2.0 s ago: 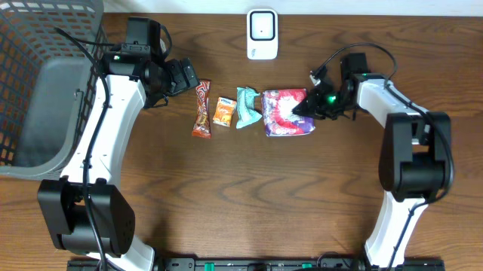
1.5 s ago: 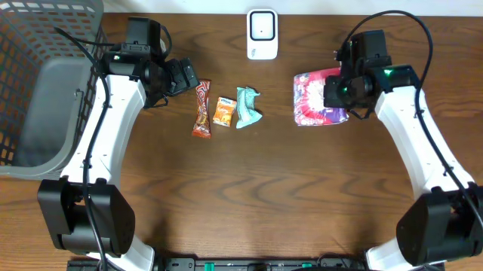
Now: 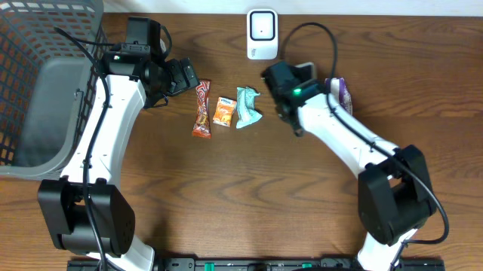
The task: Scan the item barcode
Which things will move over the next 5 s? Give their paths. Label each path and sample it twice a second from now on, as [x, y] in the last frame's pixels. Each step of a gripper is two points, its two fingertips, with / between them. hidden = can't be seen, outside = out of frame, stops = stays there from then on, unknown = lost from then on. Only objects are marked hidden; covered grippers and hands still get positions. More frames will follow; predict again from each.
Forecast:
purple and red soft pack: [338, 104] [341, 106] [337, 108] [316, 112] [304, 115] [304, 115] [304, 115] [303, 115] [314, 110] [338, 98] [352, 95]
robot's right gripper: [302, 105]/[324, 100] [324, 81]/[347, 78] [374, 92]/[385, 96] [317, 102]/[328, 105] [302, 101]/[317, 101] [291, 104]/[314, 101] [325, 96]/[350, 98] [316, 109]/[331, 114] [319, 112]/[319, 112] [358, 82]/[358, 82] [346, 89]/[354, 88]

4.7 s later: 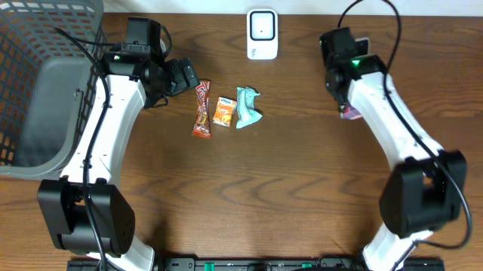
purple and red soft pack: [349, 92] [354, 96] [355, 96] [355, 96] [331, 98] [315, 100] [314, 100] [307, 92] [290, 52] [275, 22] [263, 17]
robot's right gripper: [368, 85]/[368, 85] [313, 85]/[329, 82] [327, 66]/[338, 65] [401, 88]/[401, 88] [330, 86]/[330, 86] [327, 79]/[347, 84] [326, 98]/[348, 103] [314, 102]/[315, 102] [299, 47]/[299, 47] [281, 18]/[281, 18] [270, 24]/[270, 24]

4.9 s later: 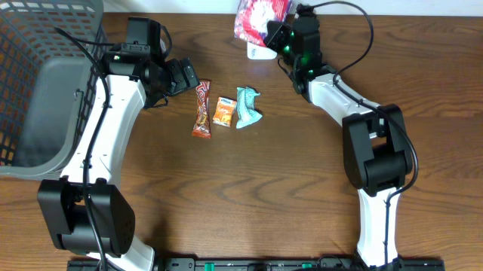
purple and red soft pack: [263, 18] [289, 19] [394, 45] [439, 85] [448, 87] [456, 90] [463, 92] [467, 95] stops
robot's right gripper: [270, 24]/[270, 24] [289, 26]/[289, 26] [421, 57]/[421, 57] [466, 86]/[466, 86] [450, 79]/[450, 79] [476, 84]/[476, 84] outside [407, 30]/[419, 45] [272, 68]/[292, 71] [240, 95]/[262, 93] [246, 101]/[247, 101]

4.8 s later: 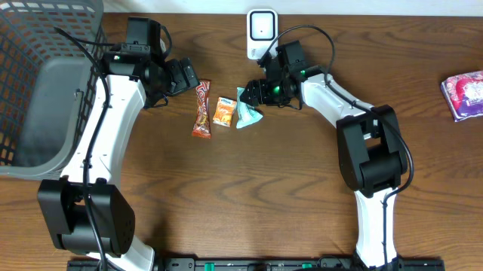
teal packet: [248, 107] [268, 104] [297, 102] hidden [298, 102] [298, 102] [294, 105] [288, 98] [275, 19] [252, 27] hidden
robot's right gripper: [242, 99]/[258, 99] [250, 99]/[250, 99] [293, 92]/[293, 92] [313, 96]/[314, 96] [259, 97]/[272, 90] [290, 81]/[314, 76] [289, 106]/[301, 106] [286, 96]/[287, 96] [274, 21]/[275, 21] [257, 28]/[258, 28] [360, 24]/[362, 25]

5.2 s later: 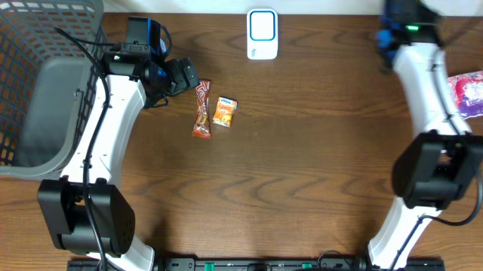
purple and red soft pack: [468, 96] [468, 96] [468, 96] [466, 81] [465, 75] stops
teal packet: hidden [462, 117] [463, 129] [447, 108] [441, 99] stops
small orange packet: [224, 111] [224, 111] [224, 111] [224, 111] [224, 111] [224, 111] [224, 112] [230, 114] [264, 112] [284, 108] [284, 108]
robot's right gripper: [424, 60]/[425, 61] [479, 120]/[479, 121] [479, 130]/[480, 134] [447, 93]/[454, 108] [479, 68]/outside [336, 50]/[350, 63] [234, 84]/[251, 88] [228, 107]/[231, 108] [281, 98]/[290, 100] [273, 95]/[287, 96] [266, 108]/[279, 107]

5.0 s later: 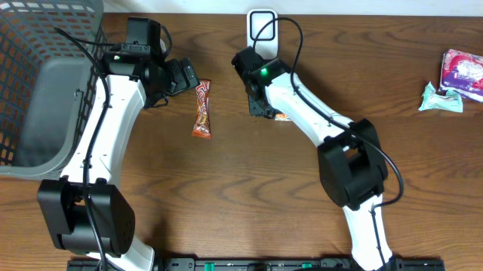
small orange packet: [284, 108] [283, 108] [283, 107] [283, 107] [274, 99] [278, 103] [286, 105] [287, 105] [284, 105] [284, 61] hidden
robot's right gripper: [266, 108]/[279, 107] [272, 112]/[282, 111] [278, 105]/[289, 104] [286, 106]/[286, 106] [264, 94]/[264, 94] [271, 104]/[271, 104] [305, 97]/[314, 102] [288, 97]/[306, 102] [284, 106]/[291, 108] [282, 70]/[282, 70] [282, 16]/[283, 16]

